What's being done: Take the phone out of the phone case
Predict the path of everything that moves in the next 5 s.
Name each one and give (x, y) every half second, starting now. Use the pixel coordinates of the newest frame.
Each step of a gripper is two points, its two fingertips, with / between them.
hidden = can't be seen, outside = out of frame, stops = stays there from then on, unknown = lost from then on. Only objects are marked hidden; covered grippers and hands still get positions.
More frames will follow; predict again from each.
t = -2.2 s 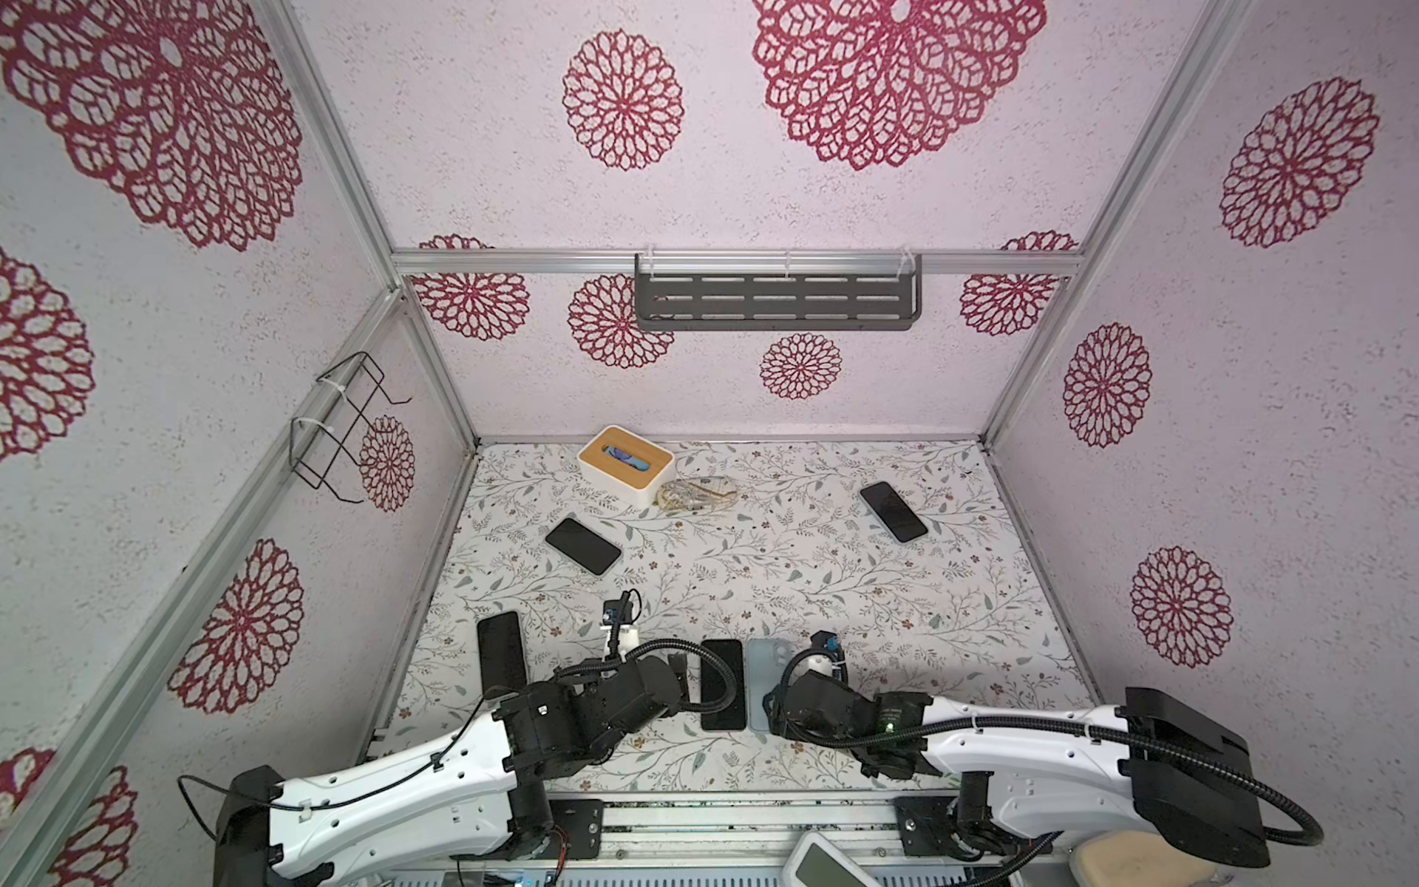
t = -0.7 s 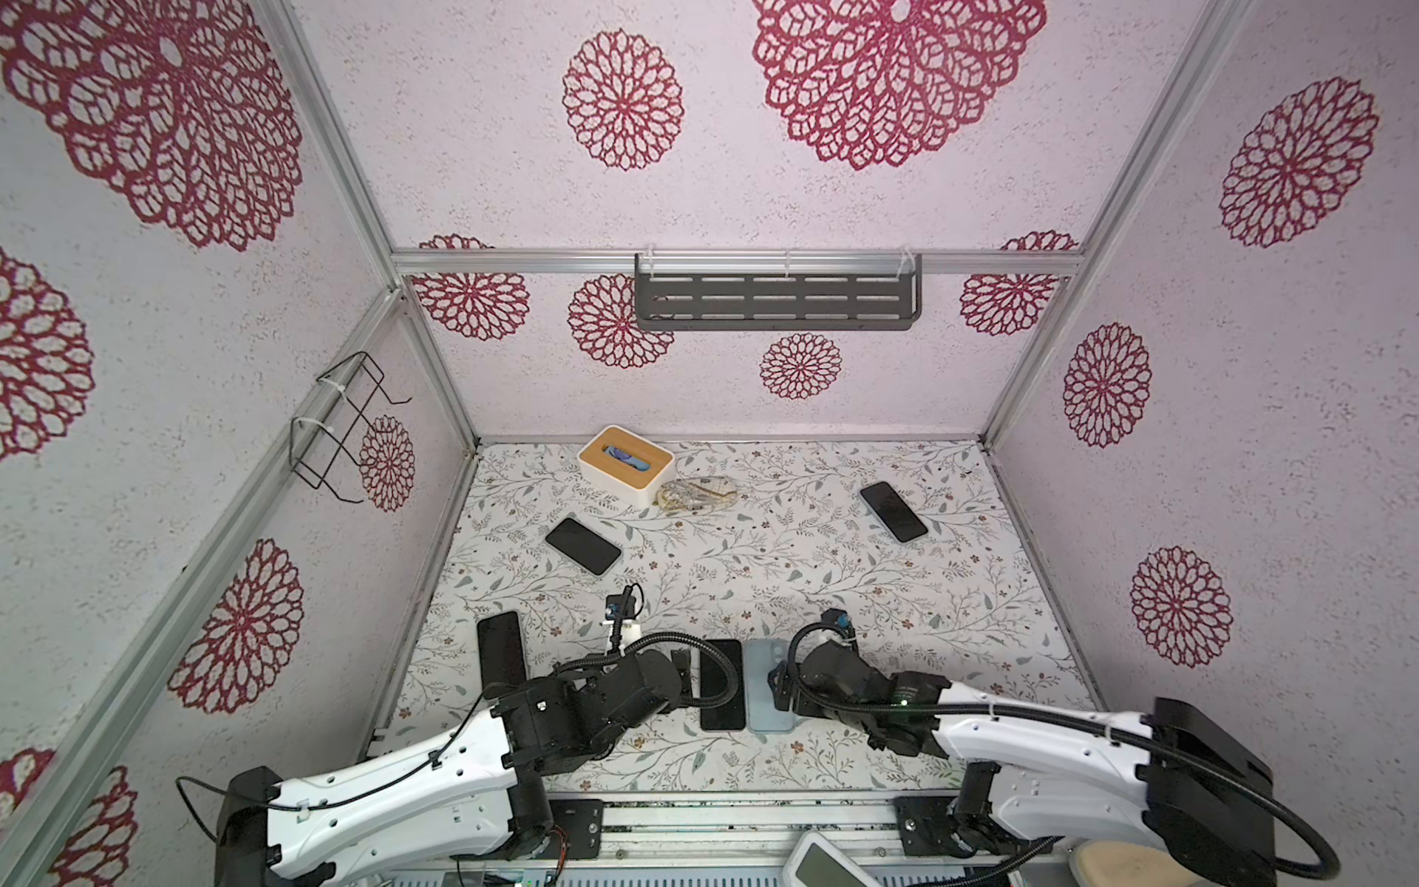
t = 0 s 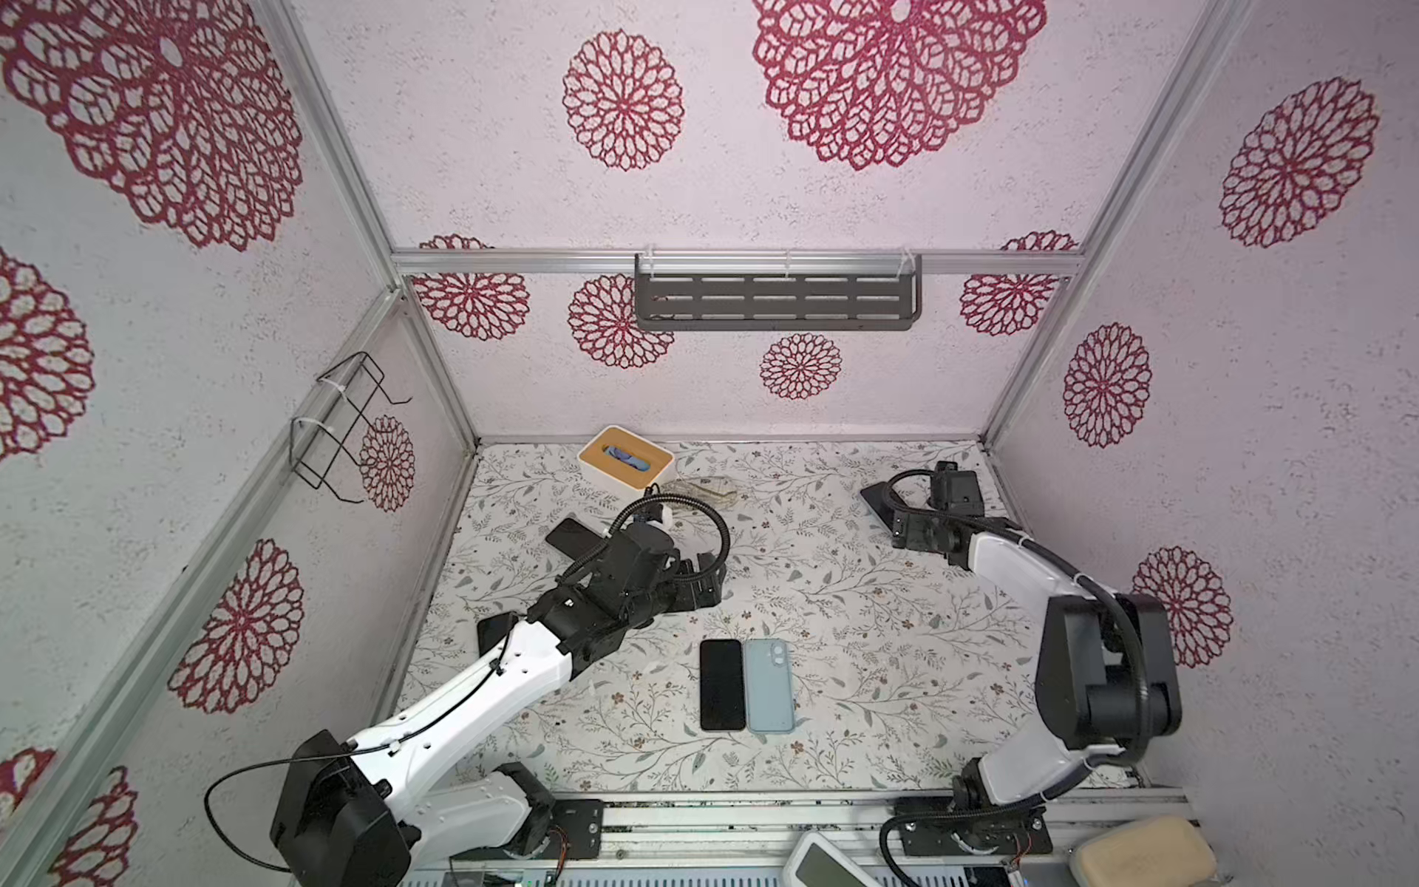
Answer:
robot's left gripper: (669, 575)/(723, 567) (656, 577)/(707, 568) (650, 582)/(702, 572) (647, 586)/(699, 576) (647, 586)/(699, 576) (658, 587)/(709, 577) (706, 548)/(749, 534) (732, 541)/(767, 521) stops
robot's right gripper: (900, 528)/(955, 534) (887, 509)/(933, 511) (879, 507)/(923, 509) (876, 514)/(918, 515) (873, 522)/(915, 518) (877, 522)/(911, 516) (877, 522)/(898, 518) (867, 529)/(906, 523) (878, 527)/(923, 519) (873, 519)/(913, 512) (876, 520)/(909, 514)

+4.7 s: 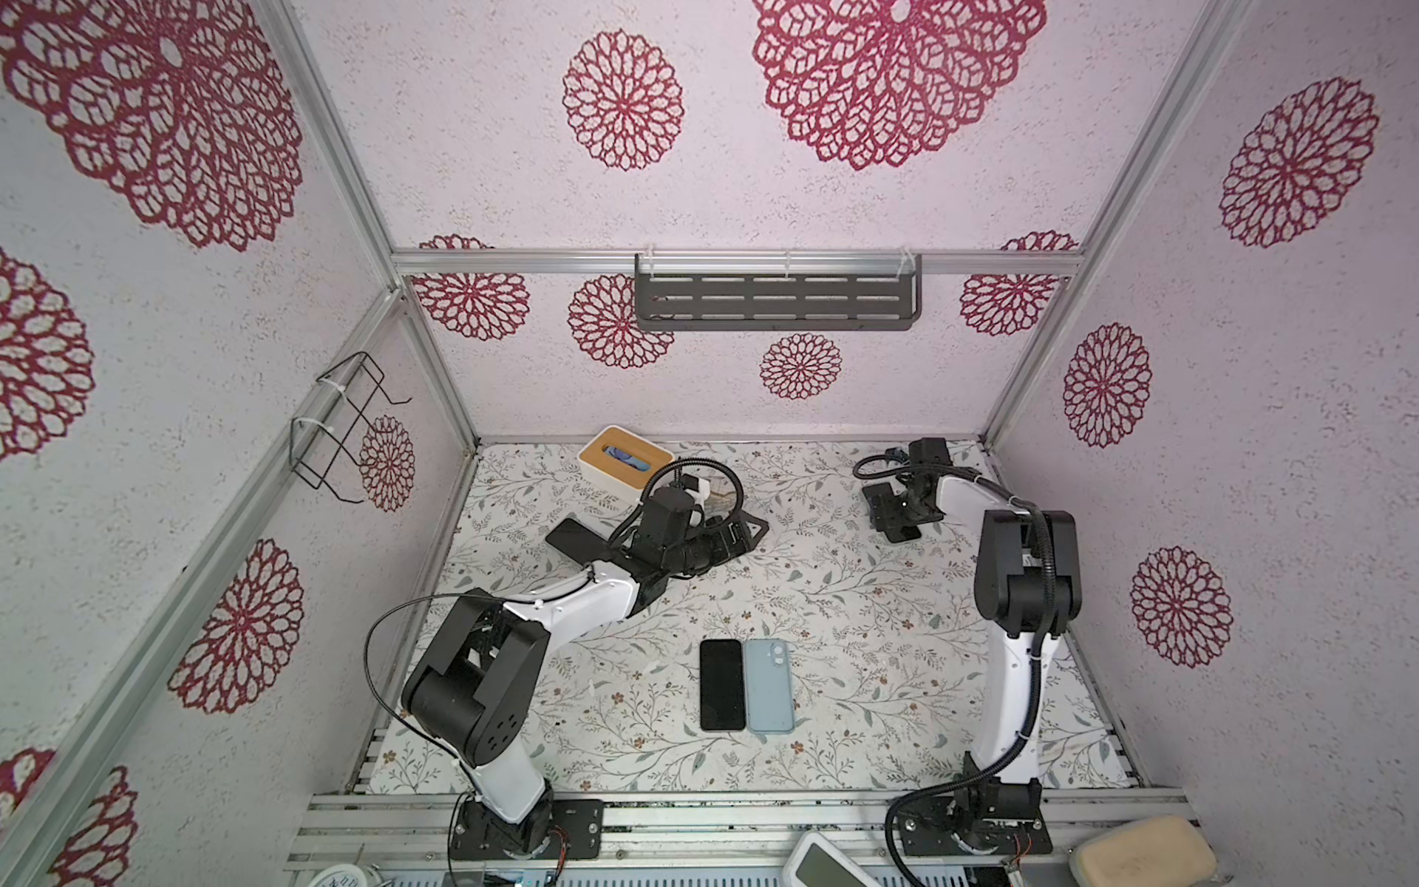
black phone in pale case: (889, 512) (889, 512) (885, 519) (838, 535) (797, 549) (780, 555) (770, 559) (750, 545) (726, 492) (726, 467) (732, 473)
robot's left gripper: (729, 545)/(766, 526) (729, 546)/(766, 527) (743, 527)/(775, 507) (750, 536)/(778, 511) (747, 550)/(773, 520) (747, 558)/(768, 528) (750, 551)/(757, 539) (742, 550)/(745, 545) (687, 450)/(689, 447) (703, 458)/(703, 455) (708, 460)/(708, 457)
robot's right gripper: (874, 520)/(912, 513) (876, 520)/(909, 514) (867, 524)/(900, 520) (822, 541)/(851, 537) (786, 558)/(811, 555) (772, 564)/(794, 559) (761, 570)/(781, 564) (763, 566)/(780, 560) (774, 551)/(788, 546) (757, 528)/(761, 520) (755, 521)/(756, 518)

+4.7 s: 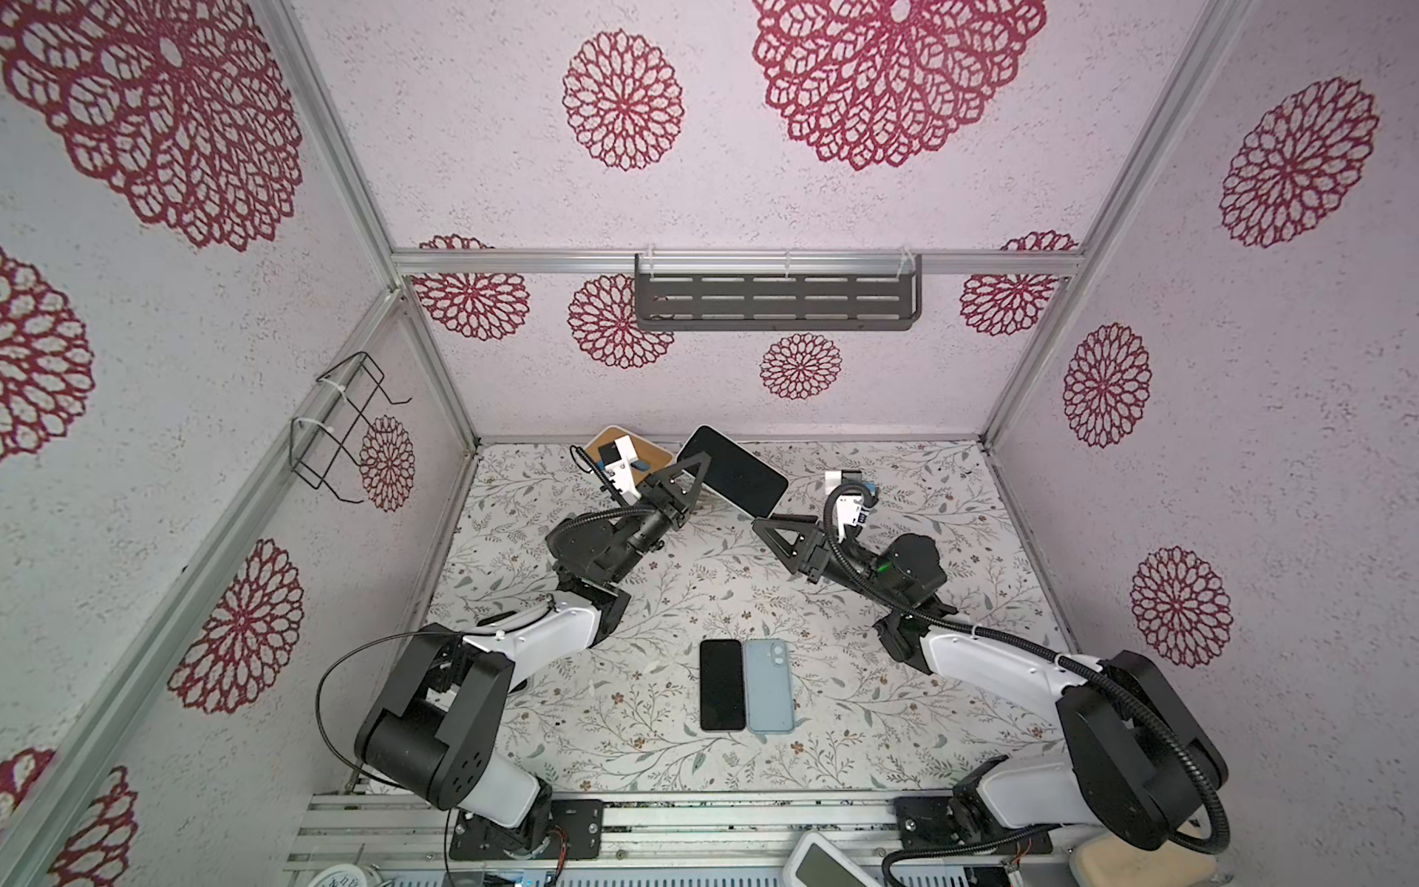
black phone in pale case: (732, 470) (732, 476) (734, 483) (741, 488) (745, 488) (748, 486) stops
robot's left gripper: (707, 458)/(707, 456) (708, 460)/(708, 457) (708, 473)/(708, 469) (718, 478)/(719, 473) (723, 474)/(723, 469) (723, 470)/(724, 466) (726, 472)/(727, 468) stops
robot's right gripper: (755, 524)/(759, 518) (755, 521)/(756, 519) (753, 533)/(755, 531) (758, 542)/(762, 538) (763, 553)/(778, 534) (774, 539)/(783, 523) stops

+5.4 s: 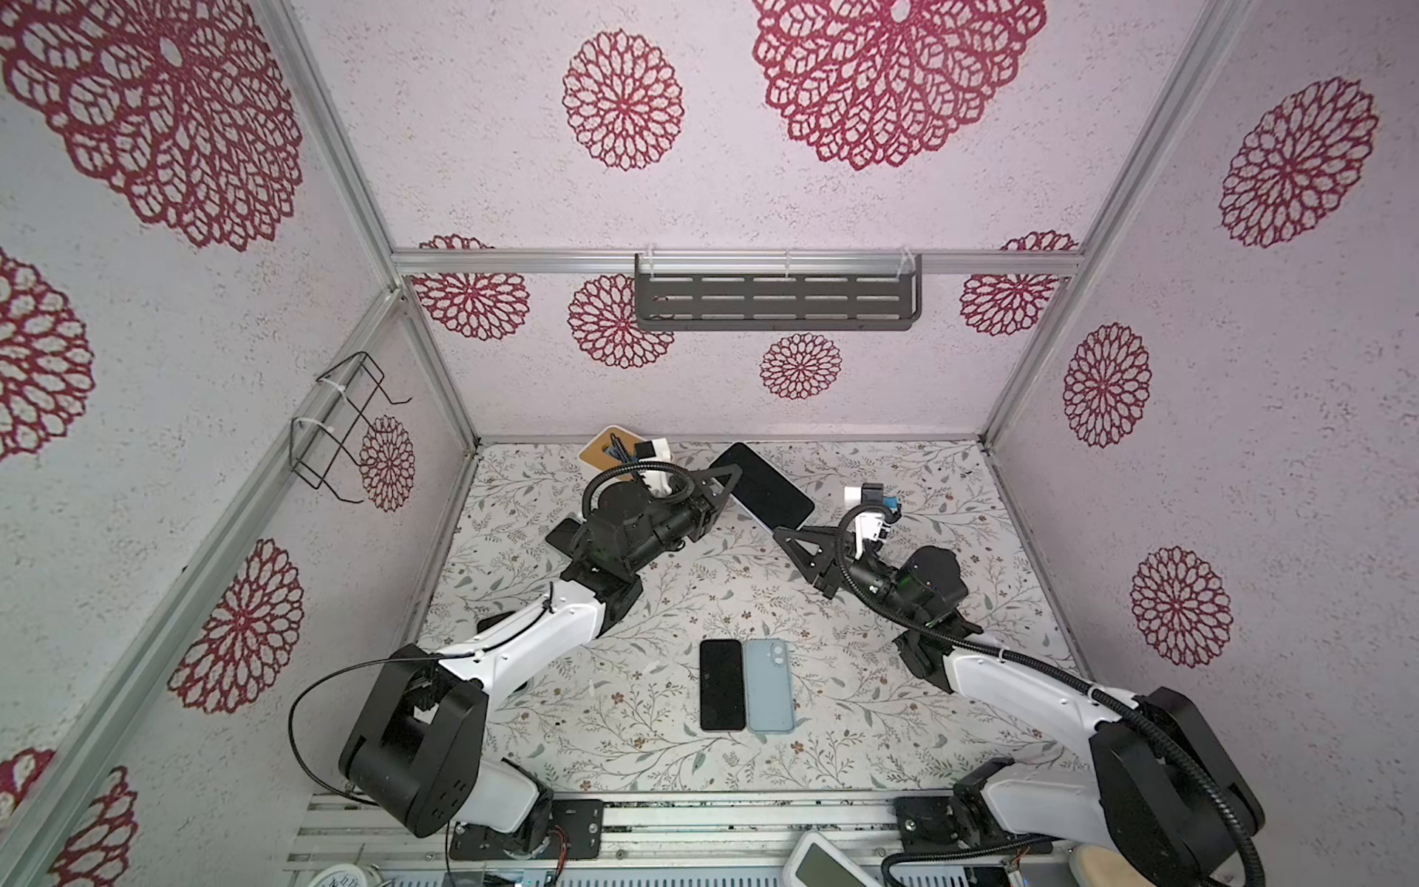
black phone in pale case: (760, 488) (757, 495) (759, 496) (763, 495) (762, 495) (760, 494) (757, 481) (724, 491) (688, 504) (696, 532) (700, 535)
robot's left gripper: (737, 475)/(738, 470) (736, 480)/(738, 476) (738, 480)/(739, 475) (740, 478)/(741, 473) (740, 479)/(741, 475) (738, 480)/(740, 475) (734, 470)/(736, 465) (747, 472)/(748, 467) (666, 473)/(669, 471) (692, 505)/(695, 507) (693, 502)/(696, 504)
robot's right gripper: (774, 536)/(778, 531) (769, 546)/(779, 536) (772, 544)/(785, 532) (774, 556)/(791, 536) (784, 544)/(796, 529) (780, 543)/(794, 529) (775, 526)/(789, 514) (793, 530)/(815, 520) (795, 559)/(806, 534) (747, 589)/(745, 563) (737, 592)/(733, 571)

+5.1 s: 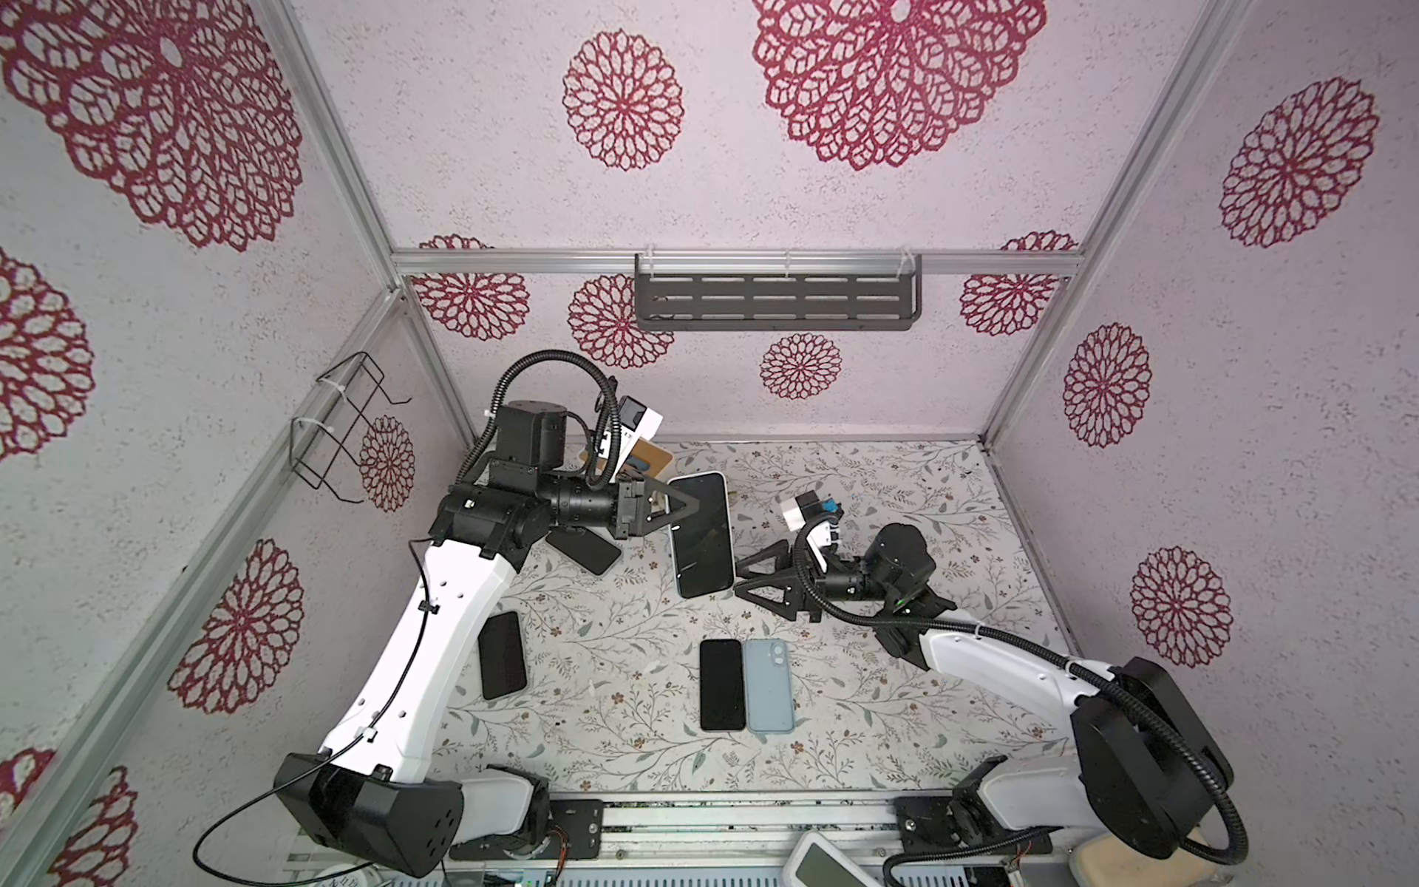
black phone in pale case: (701, 534) (703, 532) (703, 530) (705, 519) (705, 512) (702, 507) (707, 507) (711, 502) (714, 499) stops
robot's left gripper: (694, 503)/(696, 504) (695, 500)/(697, 502) (696, 500)/(699, 502) (697, 485)/(699, 484) (701, 479)/(703, 477) (705, 473)/(706, 470) (714, 479)/(716, 475) (715, 473)/(717, 469) (723, 466)/(724, 463) (734, 469)/(736, 466) (735, 465)/(737, 462)
robot's right gripper: (736, 591)/(732, 571) (730, 591)/(726, 578) (727, 584)/(726, 579) (730, 574)/(729, 571) (726, 568)/(724, 565) (719, 560)/(718, 557) (719, 567)/(720, 561) (716, 575)/(721, 553) (725, 575)/(728, 549) (727, 568)/(729, 548) (729, 562)/(729, 553)

